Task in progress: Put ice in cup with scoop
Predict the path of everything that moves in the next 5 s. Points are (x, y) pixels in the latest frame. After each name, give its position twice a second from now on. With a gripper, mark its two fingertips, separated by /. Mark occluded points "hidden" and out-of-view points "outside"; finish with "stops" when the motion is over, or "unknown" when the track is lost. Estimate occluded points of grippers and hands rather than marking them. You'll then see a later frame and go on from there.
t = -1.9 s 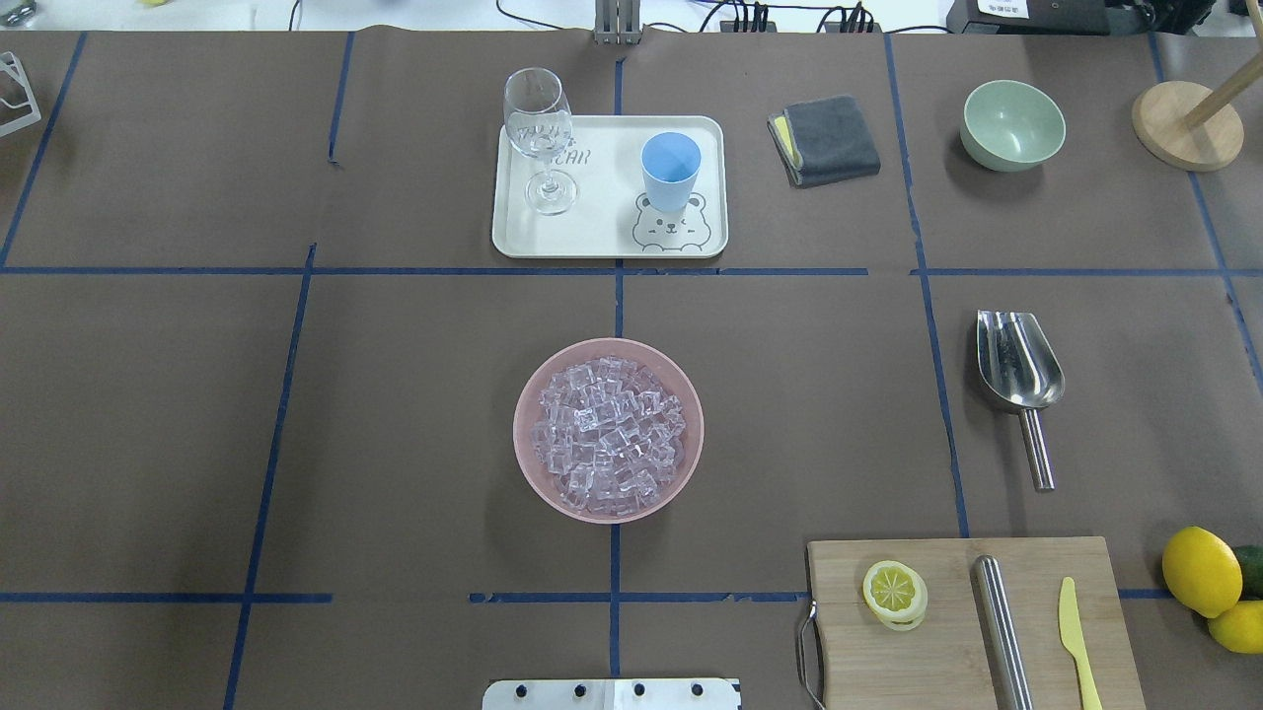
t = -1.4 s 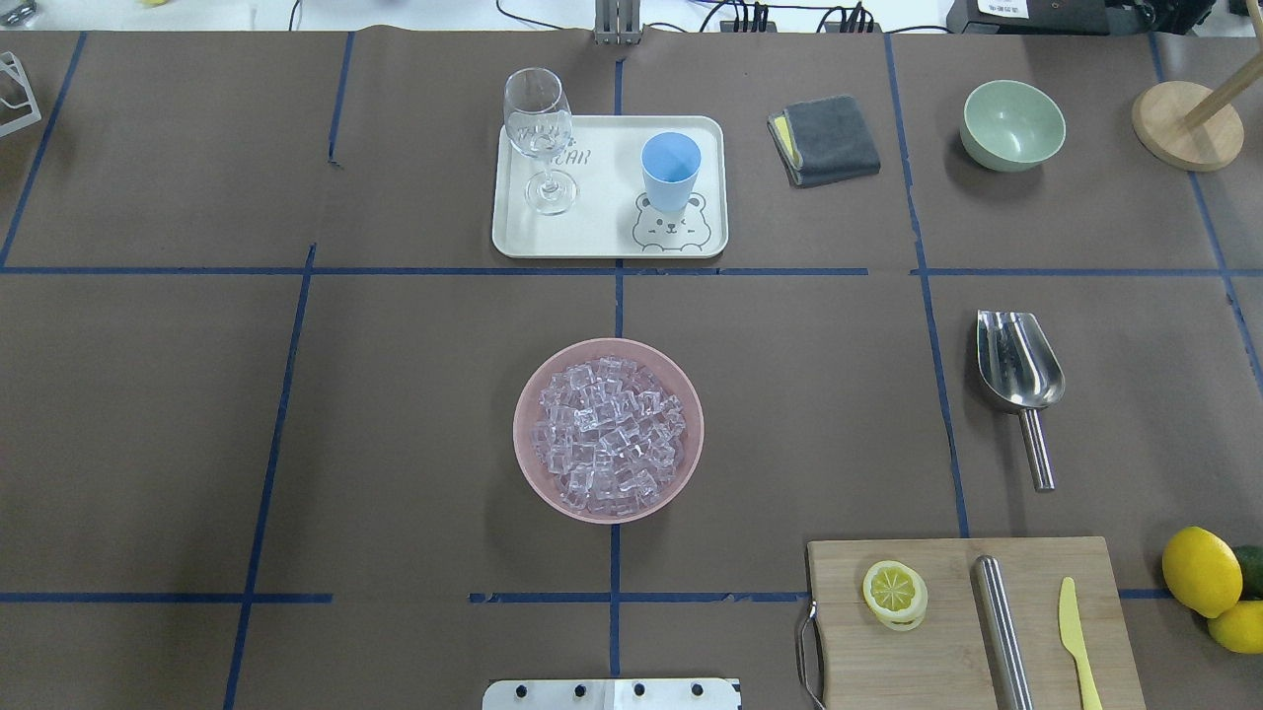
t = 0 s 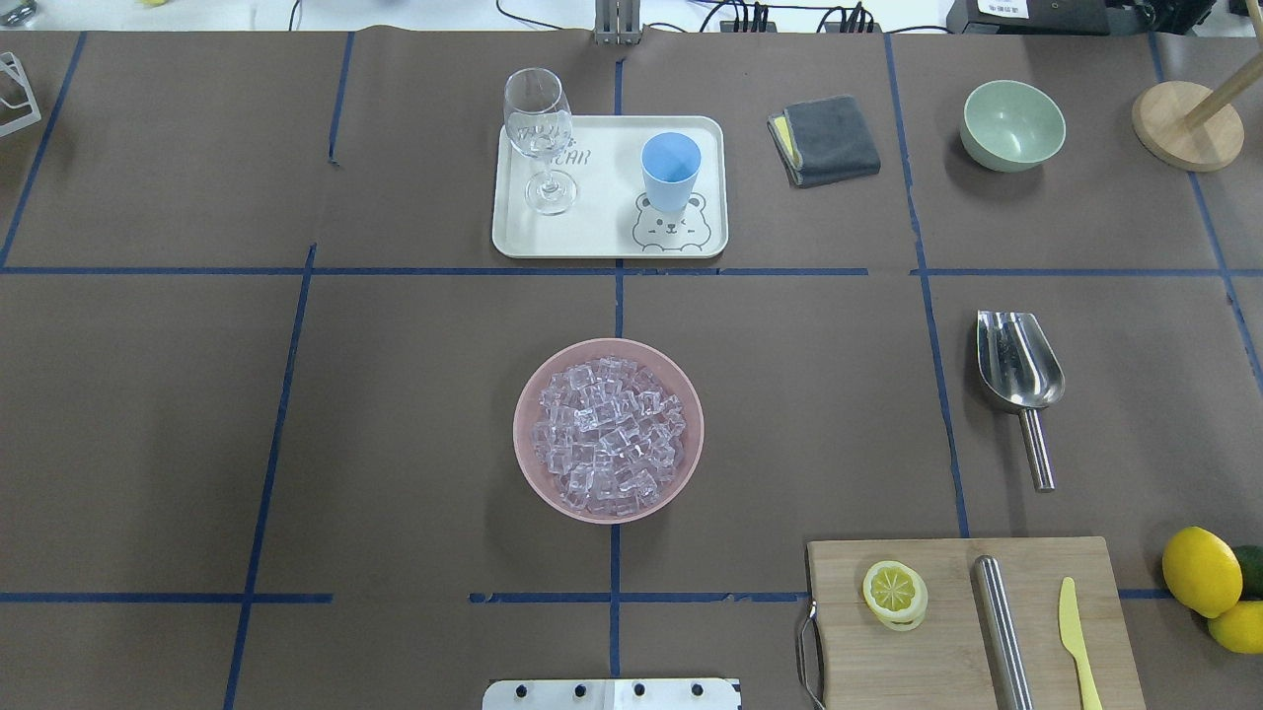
robot's left gripper: outside outside (72, 201)/(98, 270) (275, 260)/(287, 330) (412, 326)/(420, 397) (483, 380)/(489, 453) (516, 415)/(516, 490) (525, 419)/(520, 494) stops
robot's right gripper: outside outside outside outside outside outside (1223, 292)/outside (1160, 307)/(1234, 286) (1064, 339)/(1142, 332) (1009, 403)/(1084, 393) (1016, 456)/(1091, 449)

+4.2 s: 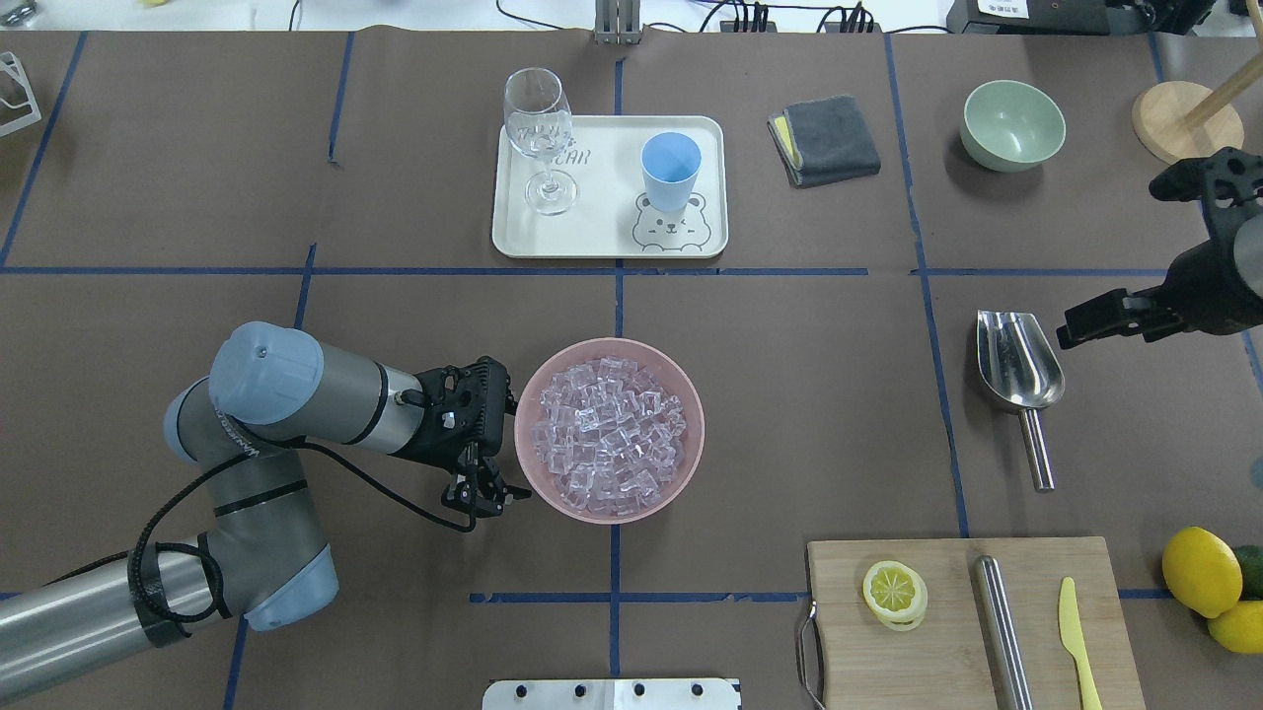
metal ice scoop: (1022, 383) (1022, 383) (1022, 383) (1022, 383) (1022, 383) (1021, 382) (1019, 381) (1010, 379) (1008, 357) (960, 325) (885, 323)
robot's right gripper: (1043, 360)/(1121, 353) (1004, 424)/(1079, 415) (1019, 465)/(1094, 458) (1011, 471)/(1072, 465) (1002, 478)/(1061, 471) (1009, 480)/(1051, 475) (1019, 480)/(1040, 478) (1021, 479)/(1039, 477) (1023, 460)/(1040, 458) (997, 434)/(1013, 427) (937, 408)/(950, 398)

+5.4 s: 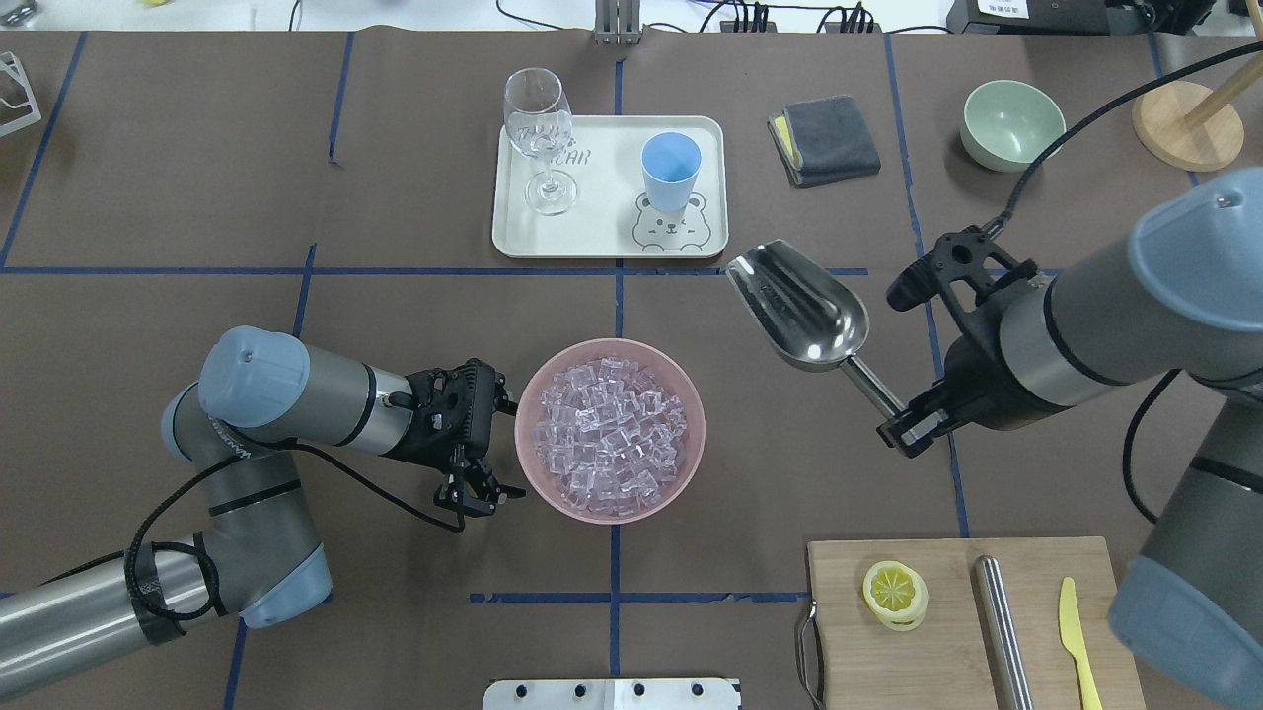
metal ice scoop: (819, 327) (763, 360) (733, 393) (697, 420) (671, 439) (663, 444) (656, 445) (646, 445) (636, 444) (635, 437) (646, 412)
robot's right gripper: (886, 436)/(901, 424) (857, 463)/(872, 446) (838, 478)/(853, 460) (798, 491)/(814, 471) (784, 525)/(799, 505) (771, 533)/(786, 513) (761, 533)/(774, 513) (732, 518)/(744, 500) (747, 519)/(758, 501) (757, 521)/(768, 504) (758, 506)/(769, 488)

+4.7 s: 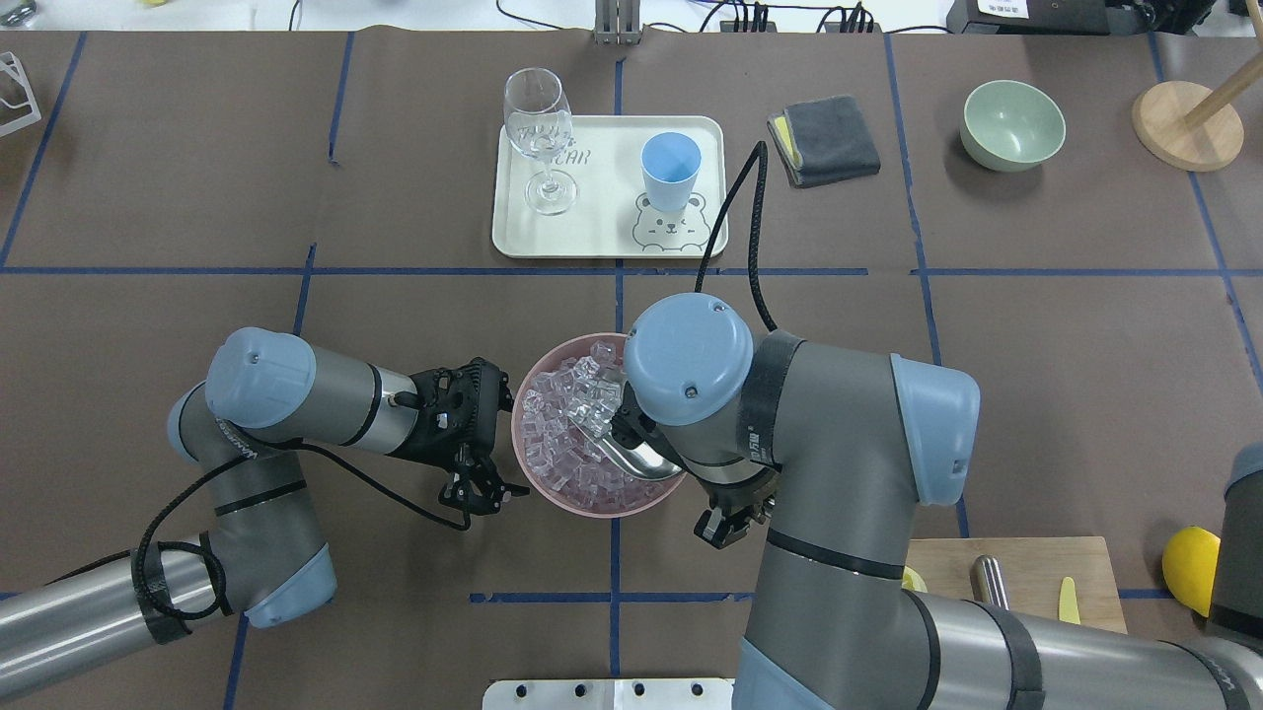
metal ice scoop: (635, 434) (655, 394) (699, 314) (714, 251) (665, 134) hidden hidden hidden hidden hidden hidden
robot's right gripper: (756, 517)/(766, 499) (762, 494)/(774, 477) (781, 425)/(797, 411) (759, 331)/(778, 322) (712, 250)/(732, 243) (713, 239)/(732, 233) (732, 241)/(751, 233) (748, 234)/(767, 224) (763, 231)/(783, 220) (770, 230)/(789, 219) (787, 223)/(806, 210)

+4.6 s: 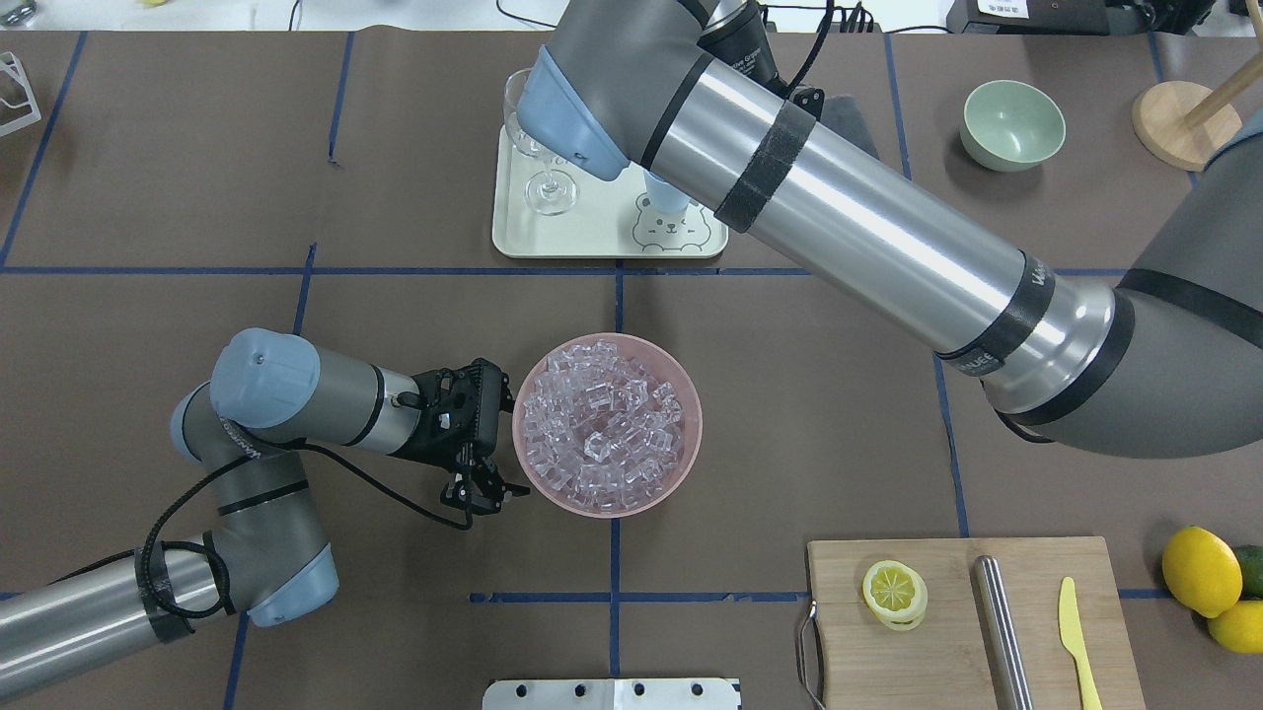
metal ice scoop: hidden hidden hidden (754, 181) (861, 204) (949, 242) (973, 258) (988, 268) (993, 270) (1011, 278) (1066, 318)
robot's left gripper: (533, 417)/(528, 491) (534, 417)/(529, 491) (535, 416)/(530, 491) (535, 416)/(530, 491) (522, 388)/(519, 462) (445, 320)/(450, 389) (293, 210)/(311, 277) outside/(30, 225) outside outside outside
robot's right gripper: (771, 230)/(790, 218) (791, 221)/(810, 208) (793, 222)/(812, 209) (818, 256)/(835, 245) (929, 312)/(949, 303) (1006, 361)/(1026, 352) (1027, 375)/(1046, 367) (1040, 385)/(1058, 376) (1043, 385)/(1061, 377) (1057, 394)/(1075, 387) (1070, 436)/(1089, 434)

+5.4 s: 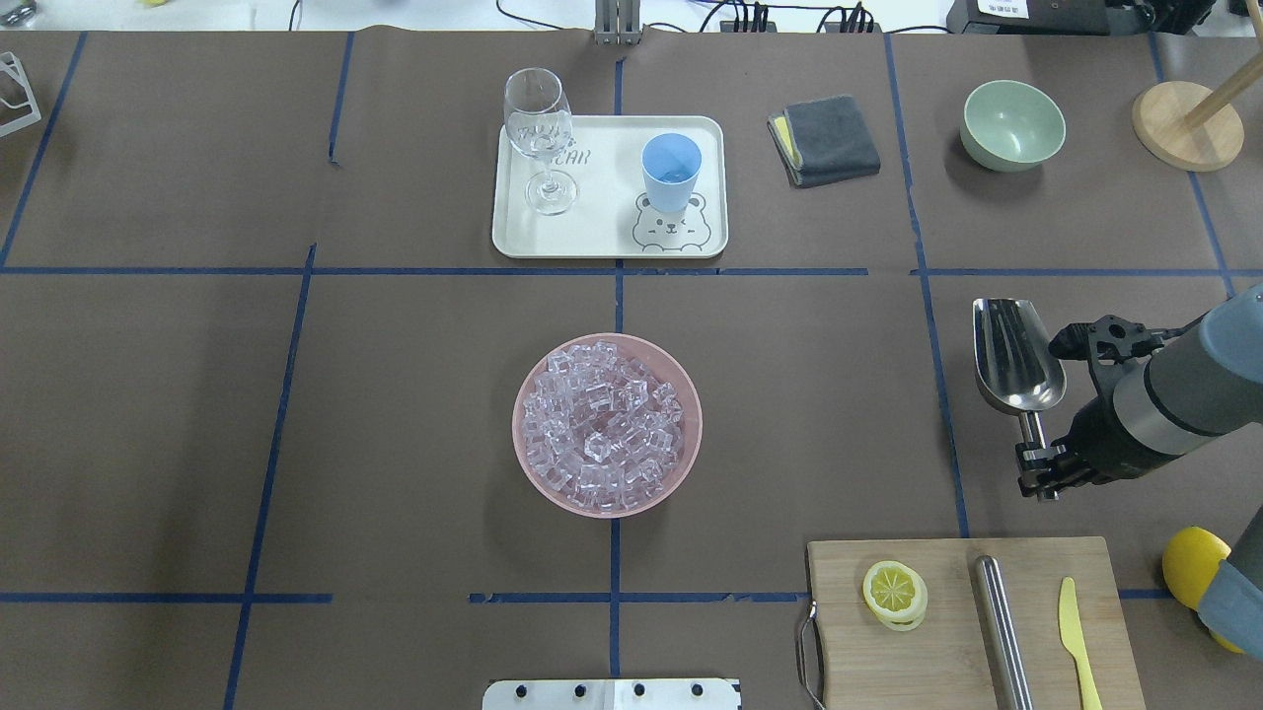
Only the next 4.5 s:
metal ice scoop: (1022, 377) (1010, 403) (1001, 417) stops
robot's right gripper: (1022, 489)/(1040, 488) (1013, 514)/(1031, 513) (1010, 523)/(1029, 522) (989, 518)/(1048, 514) (1020, 446)/(1095, 440) (1181, 374)/(1255, 352) outside outside stops

